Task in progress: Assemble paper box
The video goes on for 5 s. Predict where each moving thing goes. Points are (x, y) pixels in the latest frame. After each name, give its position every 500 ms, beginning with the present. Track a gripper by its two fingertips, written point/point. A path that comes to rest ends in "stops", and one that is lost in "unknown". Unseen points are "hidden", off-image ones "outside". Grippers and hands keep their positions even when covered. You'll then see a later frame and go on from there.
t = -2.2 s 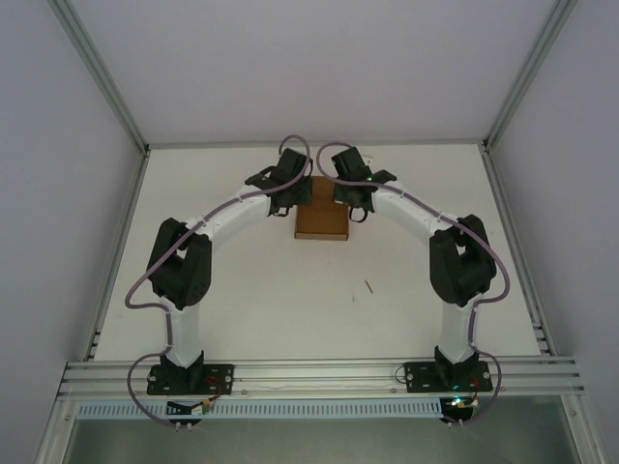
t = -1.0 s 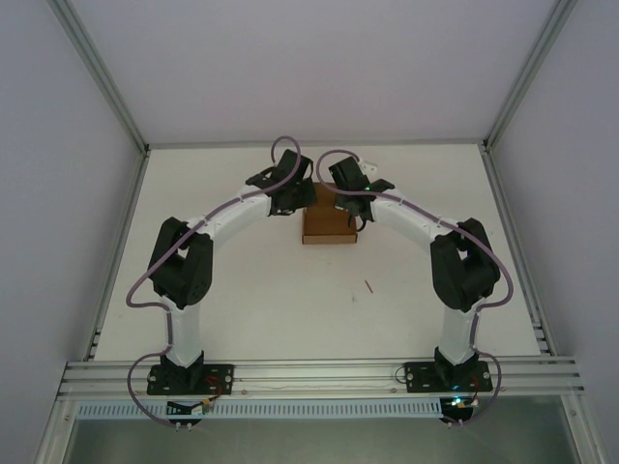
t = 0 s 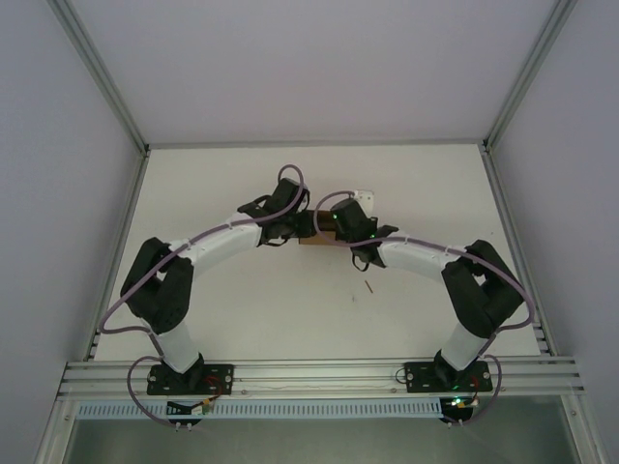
brown cardboard box: (325, 228) (319, 236) (312, 242) (309, 240) (312, 240) (316, 239) (317, 237) (316, 232) (335, 231) (340, 232) (340, 233)
robot's left gripper: (303, 222)/(316, 223) (274, 210)/(308, 209) (278, 230)/(300, 223) (283, 238)/(298, 232) (287, 240)/(299, 236) (294, 235)/(298, 234) (295, 234)/(297, 233) (290, 233)/(298, 230) (301, 211)/(327, 238) (307, 220)/(320, 256) (312, 225)/(318, 248)
robot's right gripper: (354, 217)/(354, 217) (350, 223)/(351, 223) (341, 228)/(342, 227) (337, 246)/(348, 245) (331, 254)/(360, 249) (341, 219)/(370, 224) (332, 225)/(349, 235) (328, 222)/(335, 228) (344, 218)/(350, 228) (351, 222)/(356, 235) (351, 226)/(357, 238)

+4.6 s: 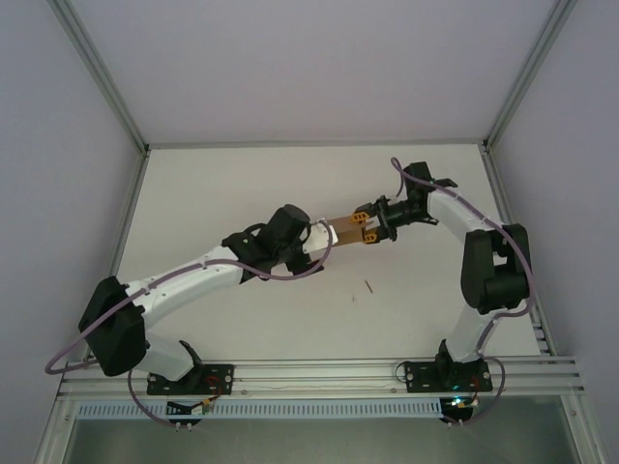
brown cardboard box: (340, 232) (340, 233) (335, 242) (329, 252) (323, 258) (320, 258) (318, 259) stops
robot's left gripper: (307, 219)/(319, 255) (313, 227)/(318, 246) (312, 233)/(315, 247) (304, 249)/(305, 262) (300, 259)/(301, 271) (299, 258)/(301, 270) stops
robot's right gripper: (351, 223)/(356, 235) (351, 225)/(356, 237) (354, 207)/(370, 237) (374, 201)/(399, 199) (345, 231)/(358, 220) (346, 244)/(350, 238) (343, 239)/(345, 238) (340, 234)/(340, 234) stops

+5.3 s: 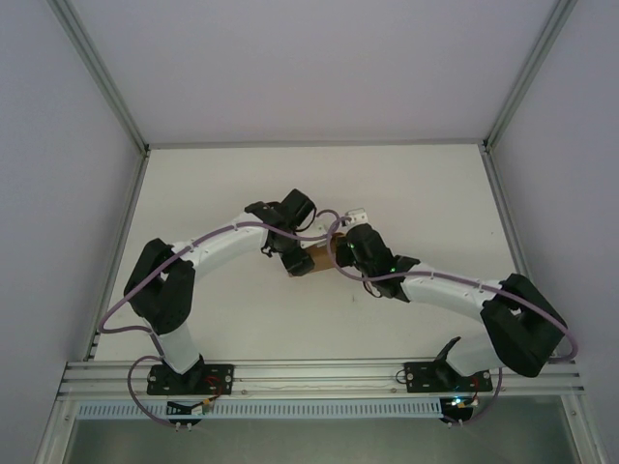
robot's left gripper: (300, 246)/(307, 265) (294, 227)/(310, 257) (280, 237)/(290, 247) (283, 239)/(283, 239) (285, 238)/(285, 238) (284, 239)/(284, 239) (284, 239)/(284, 239) (284, 246)/(284, 246) stops
robot's right gripper: (344, 235)/(344, 235) (345, 236)/(345, 236) (343, 235)/(343, 235) (342, 234)/(342, 234) (344, 236)/(344, 236) (344, 236)/(344, 236) (345, 236)/(345, 236) (343, 240)/(343, 240) (341, 241)/(342, 241) (334, 248)/(352, 245) (337, 227)/(356, 227)

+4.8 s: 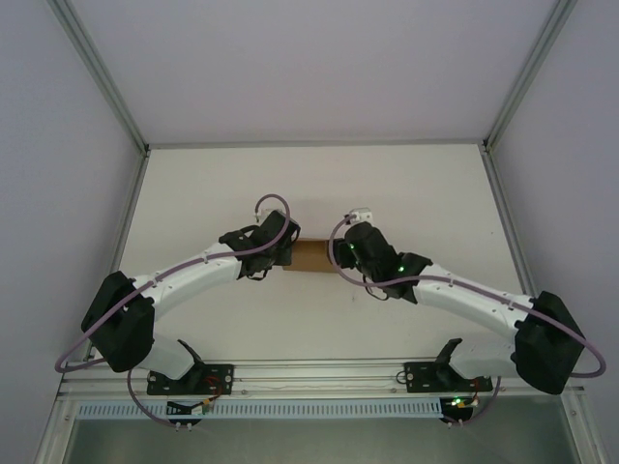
robot's left gripper: (279, 247)/(279, 247) (279, 247)/(279, 247) (282, 247)/(282, 247) (281, 247)/(281, 247) (279, 243)/(288, 244) (269, 234)/(283, 233) (273, 239)/(286, 237) (274, 241)/(286, 239) (277, 243)/(285, 241) (281, 243)/(284, 242) (284, 237)/(286, 237)
robot's right gripper: (335, 237)/(356, 235) (336, 228)/(354, 228) (335, 223)/(354, 223) (336, 224)/(352, 226) (336, 226)/(351, 229) (337, 229)/(350, 232) (338, 230)/(350, 233) (339, 237)/(348, 240) (339, 238)/(348, 241) (339, 238)/(344, 239) (339, 237)/(343, 237)

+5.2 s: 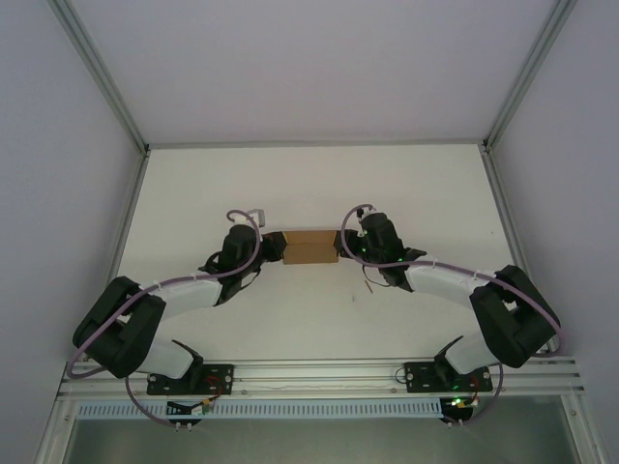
robot's left gripper: (284, 237)/(286, 237) (281, 232)/(291, 232) (268, 239)/(282, 238) (272, 244)/(282, 243) (280, 245)/(280, 245) (272, 240)/(286, 237) (238, 217)/(273, 212) (209, 235)/(245, 227) (206, 243)/(241, 233) (196, 241)/(233, 229) (182, 229)/(218, 216)
robot's right gripper: (339, 236)/(343, 237) (339, 236)/(344, 237) (338, 236)/(345, 238) (338, 236)/(345, 238) (338, 237)/(343, 238) (336, 237)/(347, 239) (307, 236)/(328, 214) (312, 253)/(317, 227) (311, 239)/(311, 227) (315, 253)/(313, 221) (330, 250)/(347, 217)

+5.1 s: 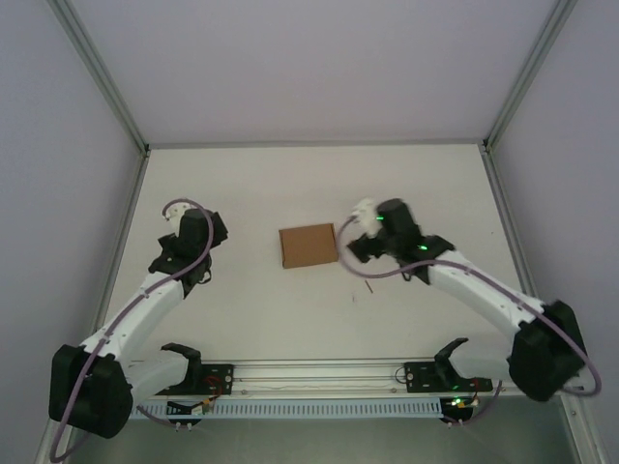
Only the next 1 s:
robot's left gripper: (175, 231)/(210, 218) (181, 241)/(215, 234) (188, 227)/(221, 223)
robot's right gripper: (356, 237)/(384, 213) (401, 231)/(436, 229) (416, 215)/(447, 219)

